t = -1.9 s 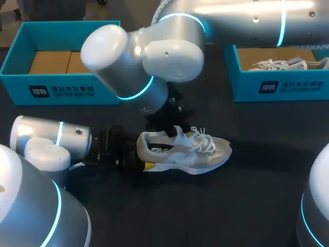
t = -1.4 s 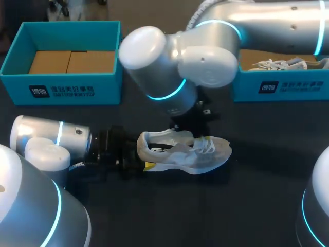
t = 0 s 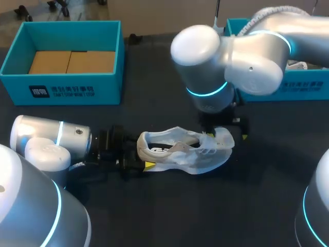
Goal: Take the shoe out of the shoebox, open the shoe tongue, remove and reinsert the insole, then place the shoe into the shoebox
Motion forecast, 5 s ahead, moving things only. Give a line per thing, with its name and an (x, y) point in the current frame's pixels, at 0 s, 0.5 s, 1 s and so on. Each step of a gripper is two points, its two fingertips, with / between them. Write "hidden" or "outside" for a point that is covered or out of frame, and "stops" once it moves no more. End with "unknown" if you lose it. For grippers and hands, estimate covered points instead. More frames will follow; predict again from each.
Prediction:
robot's right gripper: (216, 136)/(242, 137) (207, 120)/(236, 117) (180, 118)/(206, 103) (170, 134)/(187, 110) (177, 126)/(179, 120) (178, 124)/(178, 124) (179, 125)/(179, 125) (173, 132)/(173, 132) (175, 142)/(175, 142) (176, 146)/(176, 146) (175, 151)/(176, 143)

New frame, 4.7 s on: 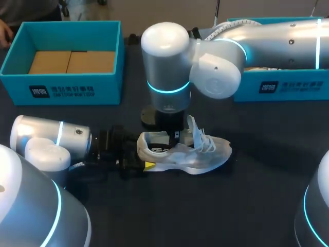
black insole with white logo: (181, 151) (181, 151) (181, 151) (182, 148) (184, 145) (178, 140) (169, 136) stops
robot's right gripper: (176, 147)/(176, 146) (174, 150)/(175, 141) (173, 157)/(173, 149) (176, 156)/(176, 156) (186, 139)/(186, 138) (175, 132)/(175, 132) (164, 130)/(164, 129) (158, 128)/(160, 120) (160, 136)/(165, 115) (153, 127)/(161, 114) (157, 132)/(162, 123)

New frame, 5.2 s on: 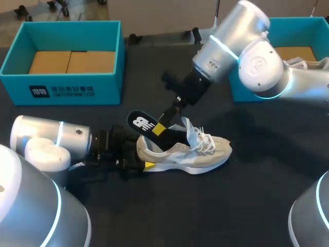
black insole with white logo: (167, 135) (166, 137) (163, 132) (160, 119) (158, 106) (157, 92) (158, 76) (157, 65) (158, 57) (171, 54) (185, 56)
robot's right gripper: (156, 134)/(159, 126) (152, 136)/(153, 133) (152, 132)/(152, 132) (146, 97)/(146, 97) (147, 97)/(147, 97) (147, 78)/(148, 78) (150, 66)/(151, 66) (149, 52)/(150, 52) (150, 36)/(150, 37) (162, 31)/(163, 32) (179, 32)/(179, 33)

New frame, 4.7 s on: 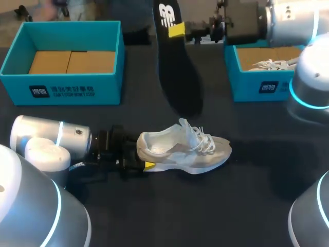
black insole with white logo: (177, 56) (191, 56) (197, 50) (195, 61) (191, 74) (189, 83) stops
robot's left gripper: (154, 145)/(155, 164) (154, 145)/(155, 164) (154, 145)/(155, 164) (154, 145)/(155, 164) (154, 145)/(155, 164) (154, 145)/(155, 164) (154, 145)/(155, 164) (149, 139)/(150, 160) (148, 135)/(148, 157) (146, 135)/(147, 156) (143, 135)/(142, 156)
robot's right gripper: (169, 34)/(169, 34) (180, 32)/(180, 32) (190, 25)/(190, 25) (189, 32)/(189, 33) (181, 47)/(181, 47) (181, 56)/(181, 56) stops

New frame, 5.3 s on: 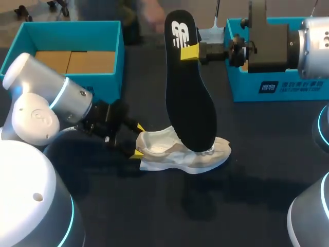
white and beige sneaker: (184, 151) (184, 151) (184, 151) (184, 151) (184, 151) (184, 151) (184, 151) (183, 150) (181, 147) (178, 143) (172, 139)
robot's left gripper: (143, 135)/(142, 155) (139, 132)/(138, 152) (140, 128)/(139, 148) (146, 121)/(145, 144) (155, 117)/(155, 139) (164, 112)/(166, 133) (174, 122)/(175, 141) (175, 133)/(176, 143) (176, 139)/(176, 139) (174, 133)/(174, 134) (172, 130)/(171, 131)

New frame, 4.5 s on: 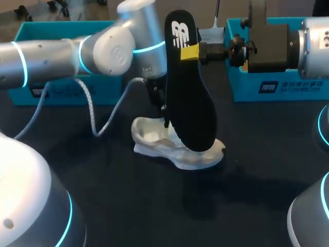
white and beige sneaker: (178, 143) (172, 139) (169, 136) (169, 136) (169, 138) (175, 139) (180, 145) (185, 150) stops
robot's left gripper: (174, 133)/(174, 134) (172, 130)/(171, 131) (171, 128)/(170, 128) (171, 128)/(170, 128) (171, 131)/(170, 130) (181, 134)/(180, 134) (190, 143)/(189, 143) (196, 148)/(190, 147) (213, 127)/(188, 125) (225, 93)/(198, 98) (229, 56)/(203, 71)

